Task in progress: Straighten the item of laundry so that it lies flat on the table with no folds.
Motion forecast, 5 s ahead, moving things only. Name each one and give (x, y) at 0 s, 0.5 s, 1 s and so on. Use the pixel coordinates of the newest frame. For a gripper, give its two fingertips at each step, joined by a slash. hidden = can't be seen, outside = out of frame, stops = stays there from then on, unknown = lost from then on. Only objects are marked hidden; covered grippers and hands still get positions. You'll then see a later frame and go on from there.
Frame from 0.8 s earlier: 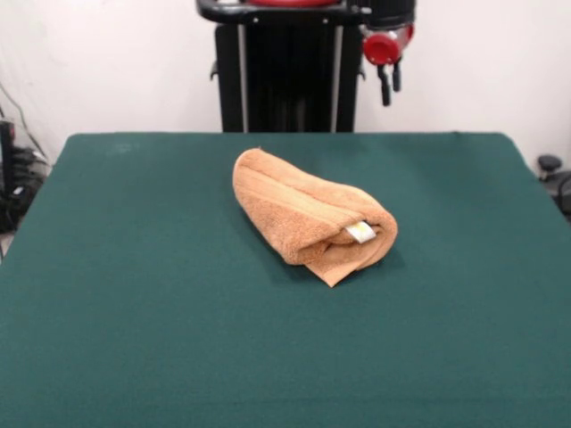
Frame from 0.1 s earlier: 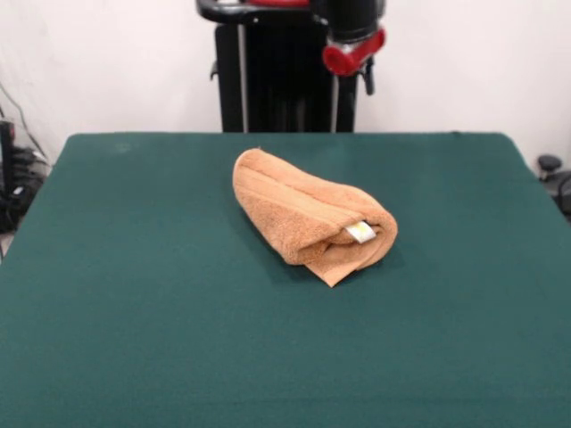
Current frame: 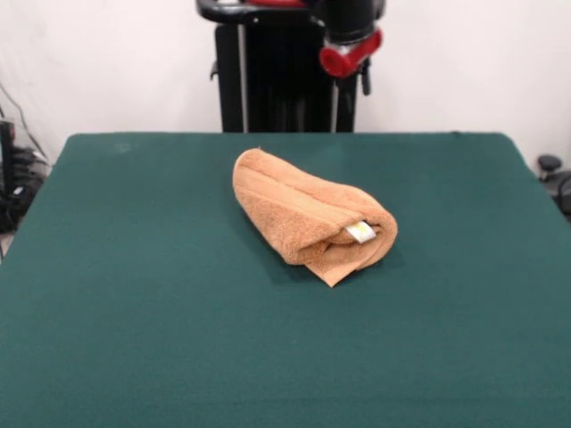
gripper: (368, 91)/(353, 103) (368, 91)/(357, 105) (375, 96)/(363, 109) (376, 108)/(362, 121) (374, 130)/(359, 143) (371, 152)/(357, 167) (381, 168)/(367, 183) (390, 180)/(375, 197) (394, 185)/(377, 203) (417, 178)/(400, 197) (442, 169)/(426, 189)

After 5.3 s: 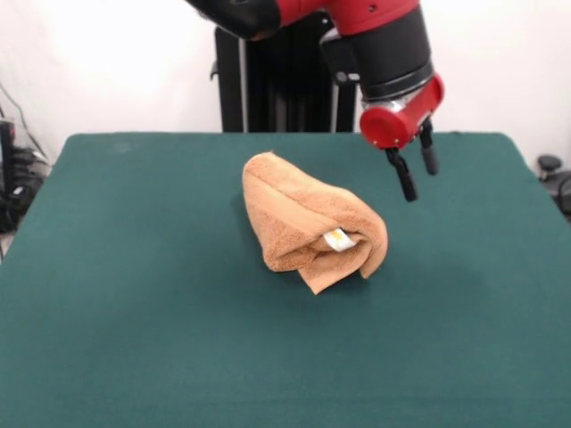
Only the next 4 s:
gripper: (438, 170)/(422, 189) (430, 188)/(413, 206) (411, 202)/(393, 218) (405, 208)/(384, 224) (383, 235)/(358, 253) (351, 263)/(328, 283) (329, 256)/(310, 277) (324, 252)/(304, 273) (323, 252)/(304, 273)

